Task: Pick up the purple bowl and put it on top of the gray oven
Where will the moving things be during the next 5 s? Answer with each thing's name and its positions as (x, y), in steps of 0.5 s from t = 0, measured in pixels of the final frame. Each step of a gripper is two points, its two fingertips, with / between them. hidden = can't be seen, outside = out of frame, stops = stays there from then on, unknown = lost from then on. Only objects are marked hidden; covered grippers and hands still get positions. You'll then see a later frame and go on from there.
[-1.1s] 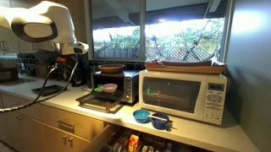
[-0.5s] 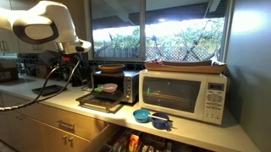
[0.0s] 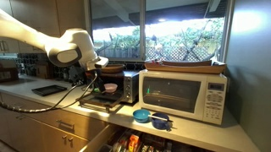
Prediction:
purple bowl: (110, 88) (110, 88) (110, 88) (110, 88) (110, 88) (111, 88) (111, 88) (111, 87) (108, 84) (105, 74) (110, 62)
gripper: (104, 95)/(99, 88) (106, 93)/(101, 87) (111, 86)/(109, 79) (114, 88)/(113, 84) (111, 89)/(111, 87) (113, 84)/(112, 80) (112, 86)/(111, 83) (112, 91)/(111, 89) (112, 90)/(112, 89) (103, 78)/(103, 78) (116, 60)/(116, 60)

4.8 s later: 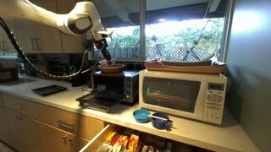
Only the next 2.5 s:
purple bowl: (108, 63) (114, 60) (121, 63) (126, 65) (130, 66) (132, 67)
gripper: (110, 65)/(110, 65) (117, 61)/(117, 60) (123, 67)/(123, 67) (126, 68)/(126, 67) (132, 69)/(132, 69) (132, 70)/(132, 69)

